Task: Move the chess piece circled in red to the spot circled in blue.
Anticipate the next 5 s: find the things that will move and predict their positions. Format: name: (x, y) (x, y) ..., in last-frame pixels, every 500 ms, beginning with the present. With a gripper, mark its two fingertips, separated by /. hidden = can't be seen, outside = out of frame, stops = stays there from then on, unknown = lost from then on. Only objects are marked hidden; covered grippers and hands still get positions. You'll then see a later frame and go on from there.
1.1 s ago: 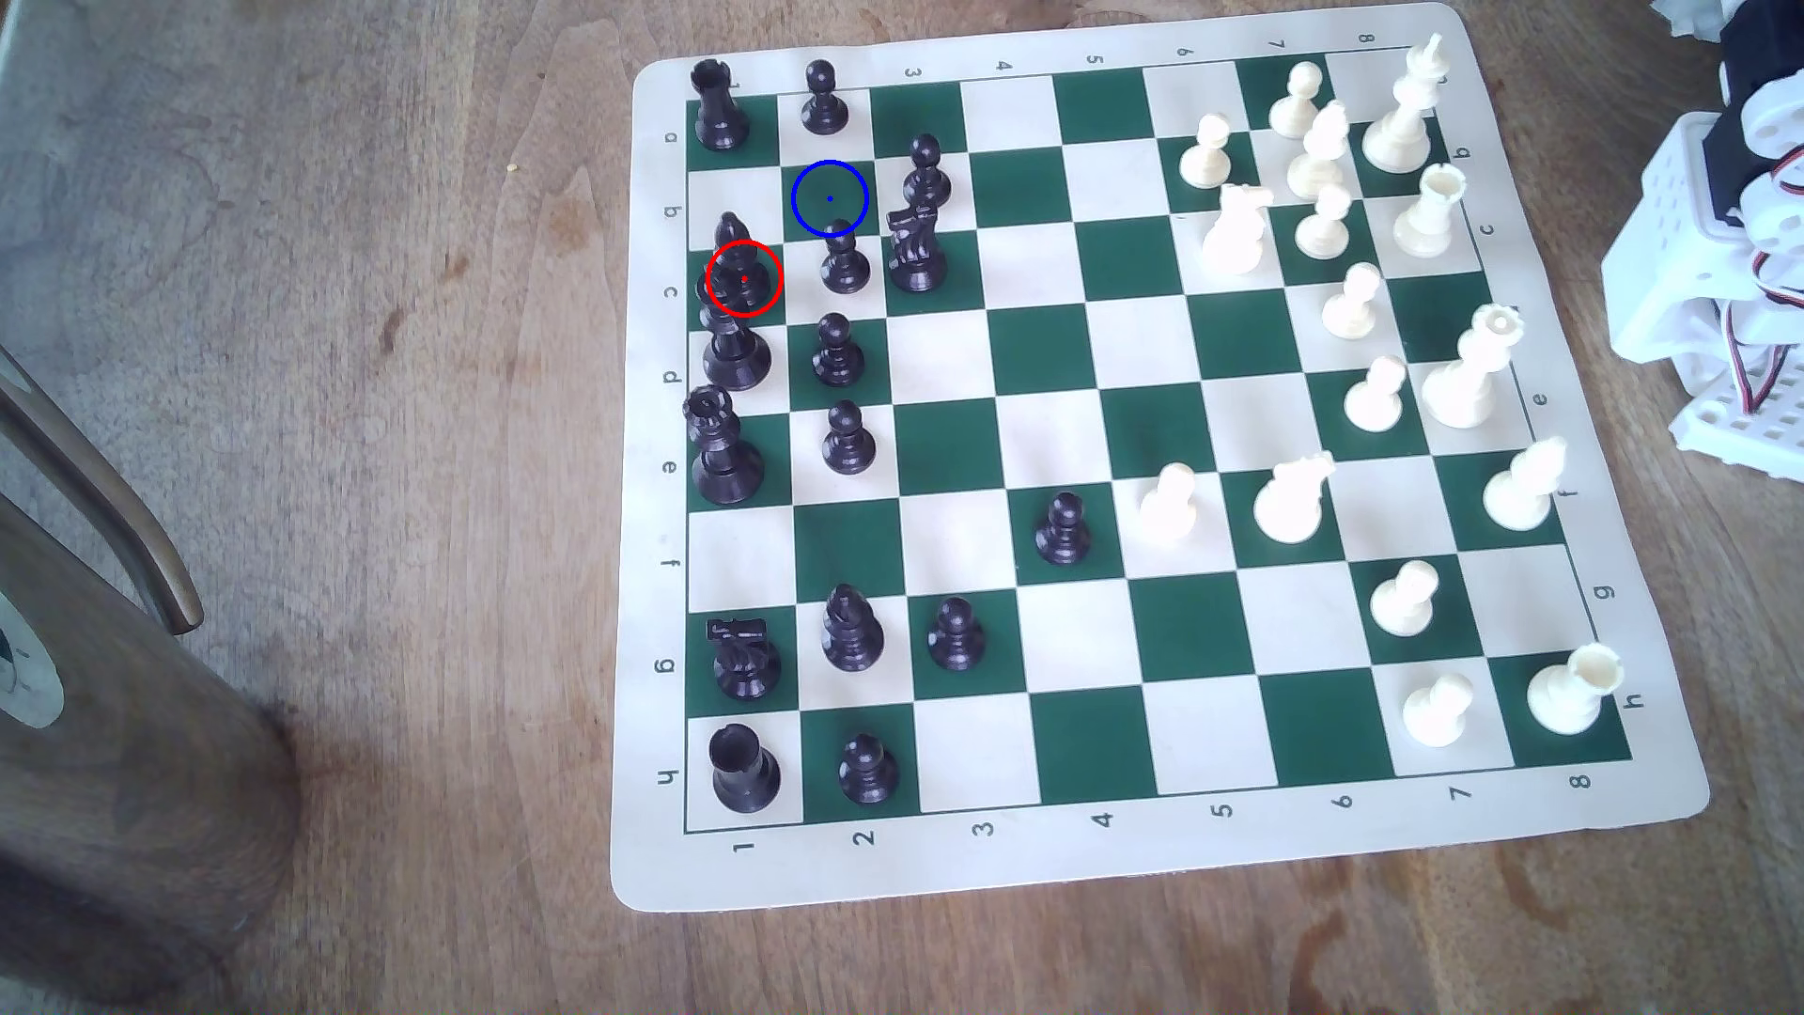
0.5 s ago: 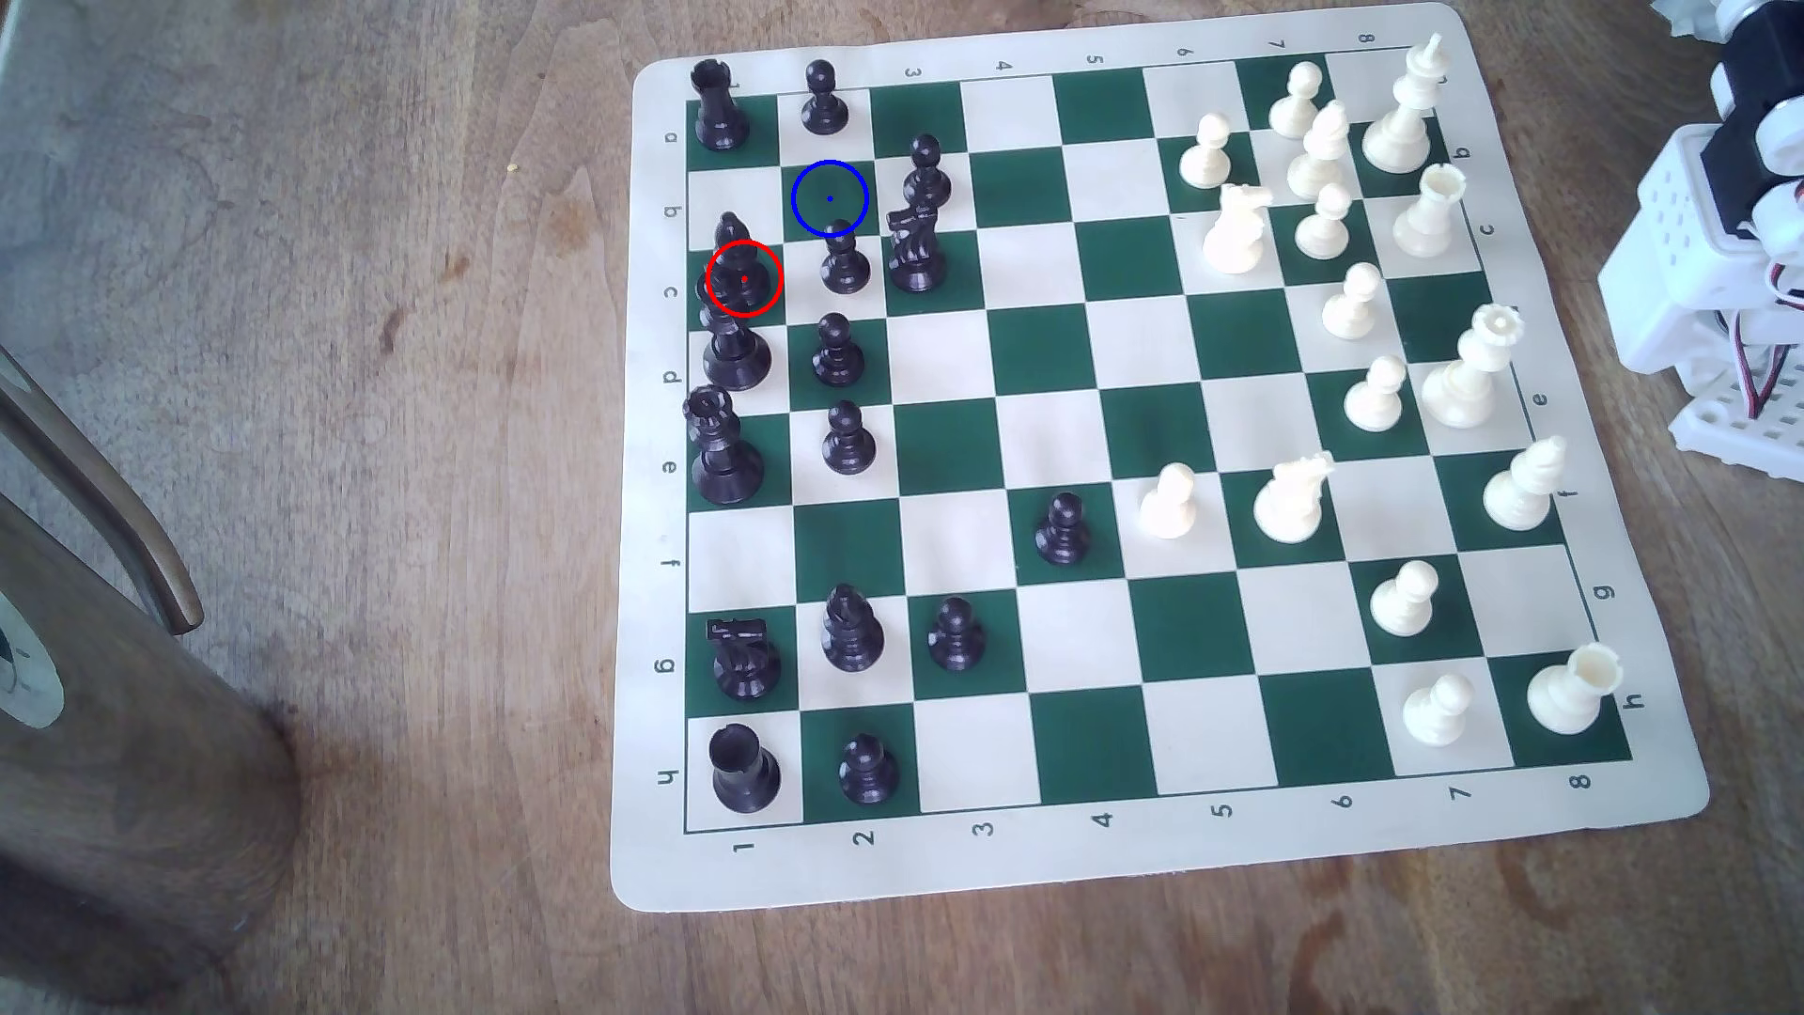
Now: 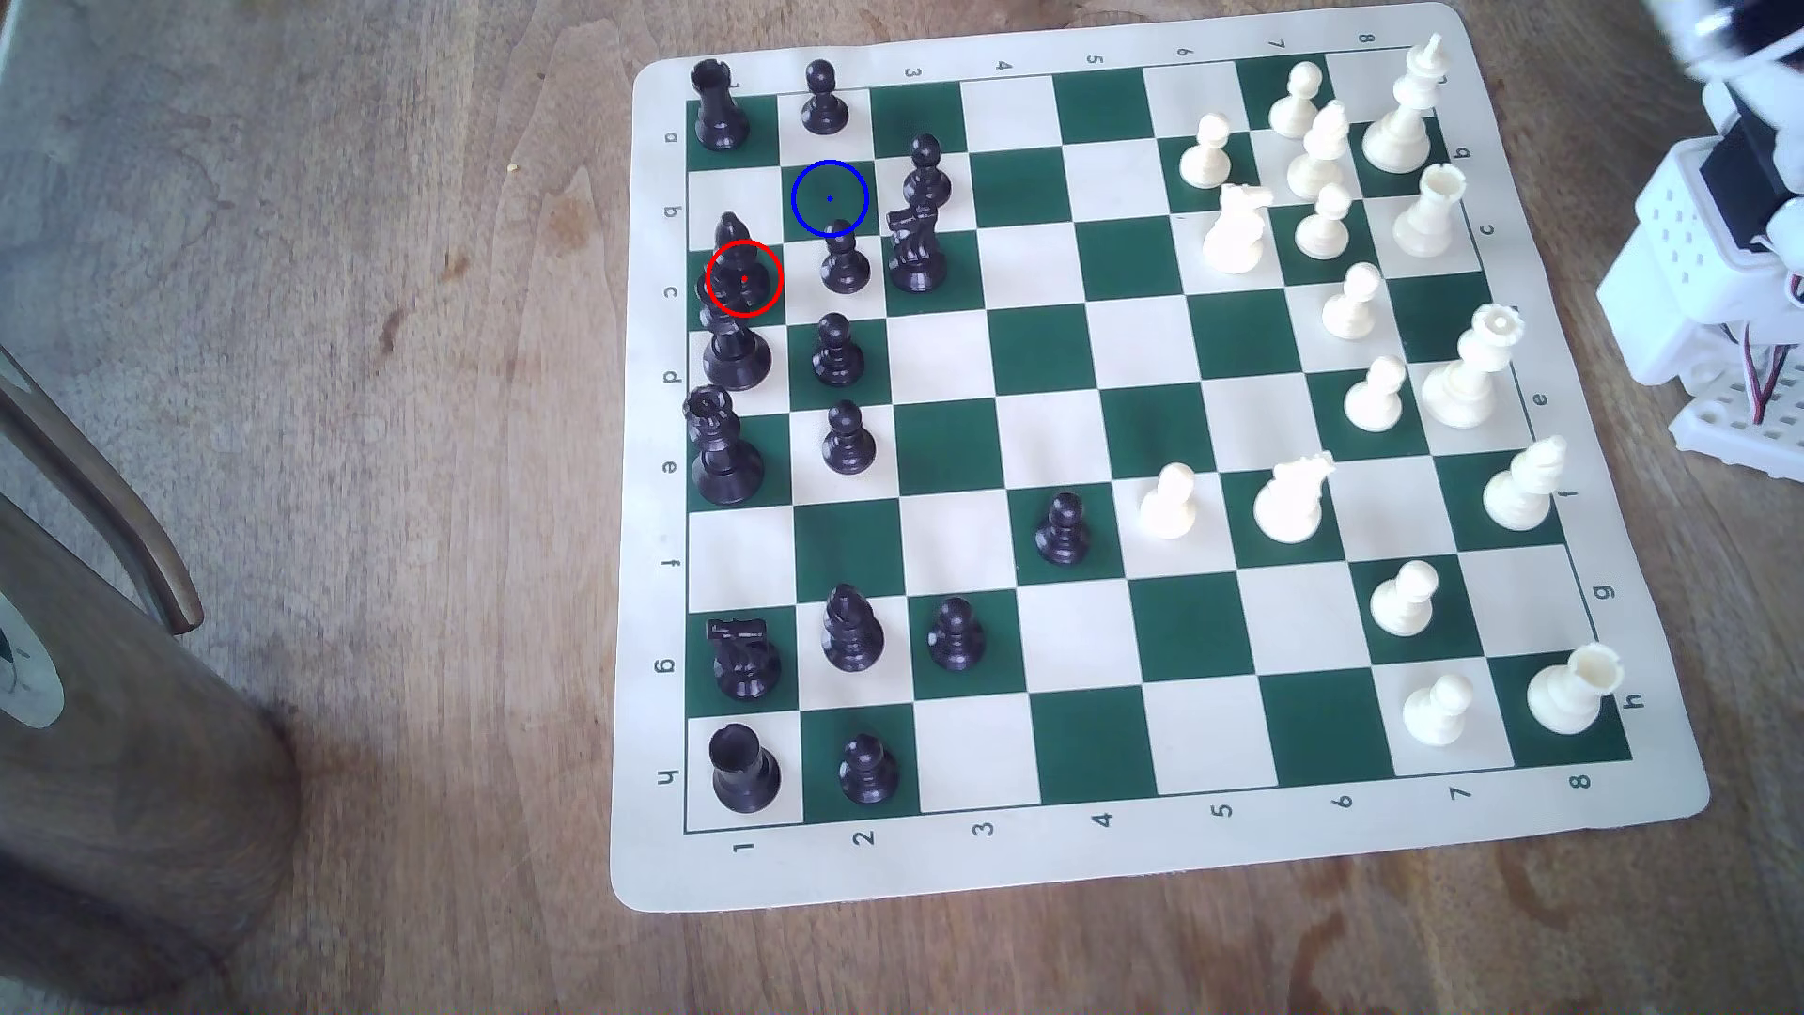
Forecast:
black chess bishop: (739, 268) (739, 268) (739, 268) (739, 268) (739, 268) (739, 267) (741, 265) (741, 257) (758, 107) (824, 147) (829, 183)
gripper: outside (1043, 145)/(1042, 145) (787, 93)/(802, 67) (741, 193)/(753, 175) (716, 233)/(729, 210) (704, 224)/(718, 201) (719, 255)/(735, 231) (720, 249)/(730, 233) (783, 96)/(792, 78) (809, 160)/(817, 143) (804, 190)/(811, 172)

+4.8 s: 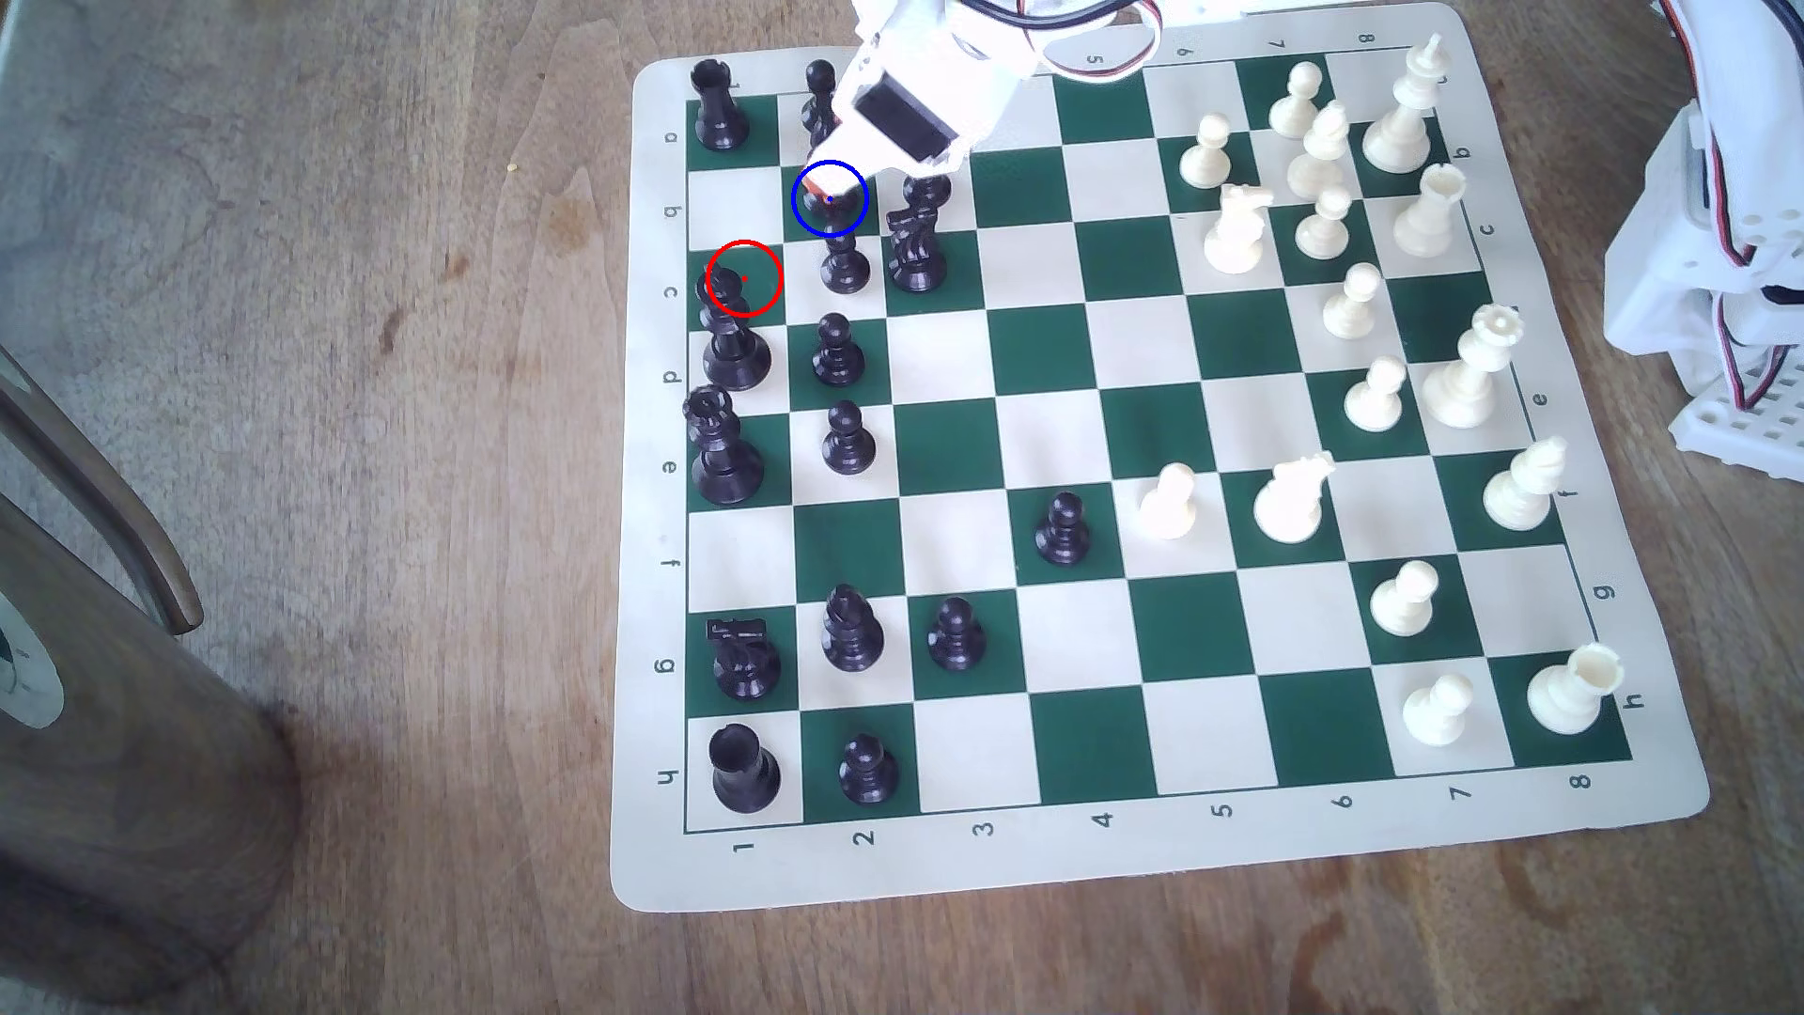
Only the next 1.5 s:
gripper: (802, 179)/(810, 161) (805, 188)/(812, 170) (807, 142)/(825, 106) (836, 69)/(852, 29)

